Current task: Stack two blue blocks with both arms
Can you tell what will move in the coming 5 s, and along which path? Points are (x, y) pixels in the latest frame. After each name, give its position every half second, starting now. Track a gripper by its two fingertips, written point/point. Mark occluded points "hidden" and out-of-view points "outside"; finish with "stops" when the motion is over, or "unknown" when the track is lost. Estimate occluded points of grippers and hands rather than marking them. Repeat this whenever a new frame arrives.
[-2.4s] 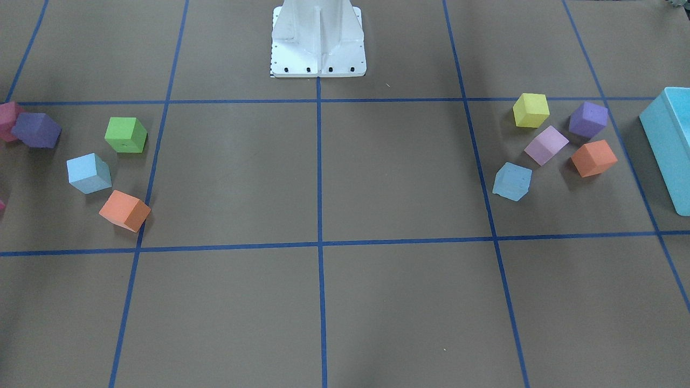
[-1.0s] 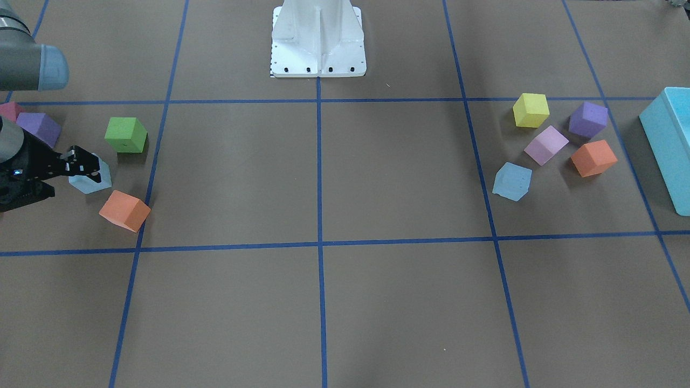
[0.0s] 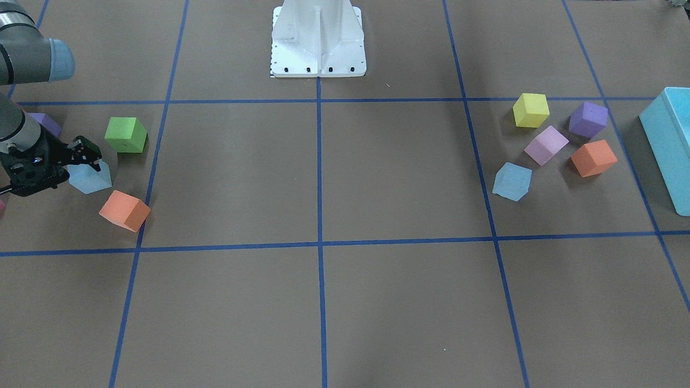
light blue block: (89, 175) (91, 175) (92, 175) (95, 175) (109, 172) (167, 160) (226, 149) (278, 143) (298, 146) (312, 149) (313, 149)
robot's left gripper: outside outside outside outside outside (667, 141)/(627, 135) (575, 165)/(534, 158) (545, 183)/(506, 175) (537, 192)/(500, 183) (527, 189)/(492, 181) (526, 188)/(491, 179)
robot's right gripper: (97, 169)/(57, 184) (104, 166)/(64, 181) (108, 166)/(69, 180) (102, 172)/(78, 181) (113, 168)/(89, 178) (153, 158)/(126, 165) (240, 143)/(214, 148) (299, 143)/(274, 144) (320, 149)/(297, 148) stops

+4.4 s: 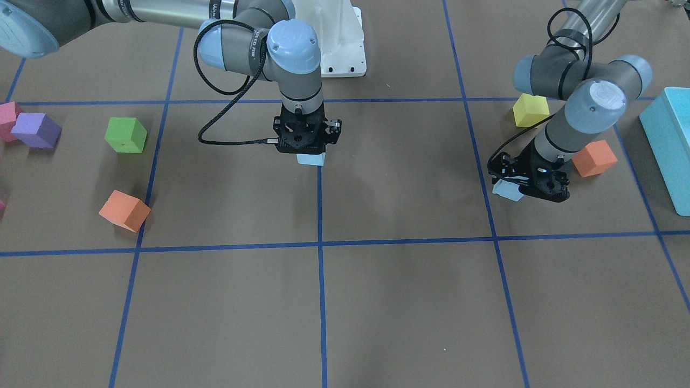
light blue block: (511, 182) (511, 182) (511, 182) (511, 182) (506, 180) (490, 176) (430, 165) (370, 153) (330, 147) (323, 147) (321, 145)
robot's left gripper: (530, 190)/(494, 182) (526, 188)/(491, 179) (526, 187)/(491, 178) (526, 187)/(491, 179) (519, 188)/(495, 182) (501, 181)/(479, 176) (444, 158)/(419, 155) (366, 144)/(341, 144) (339, 152)/(315, 153) (335, 153)/(311, 154) (331, 150)/(308, 151)
robot's right gripper: (320, 149)/(298, 148) (321, 149)/(299, 148) (327, 148)/(305, 147) (327, 154)/(305, 153) (334, 156)/(297, 156) (272, 165)/(230, 168) (142, 190)/(93, 199) (2, 223)/outside outside outside outside

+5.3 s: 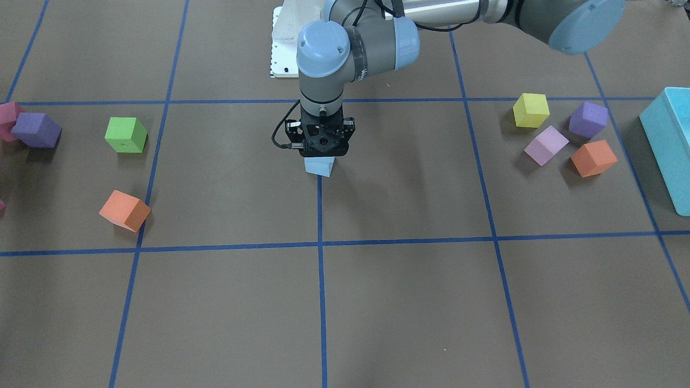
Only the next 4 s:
robot's left gripper: (331, 149)/(308, 150) (338, 146)/(301, 147) (358, 142)/(316, 140) (505, 147)/(457, 138) outside/(668, 120) outside outside outside outside

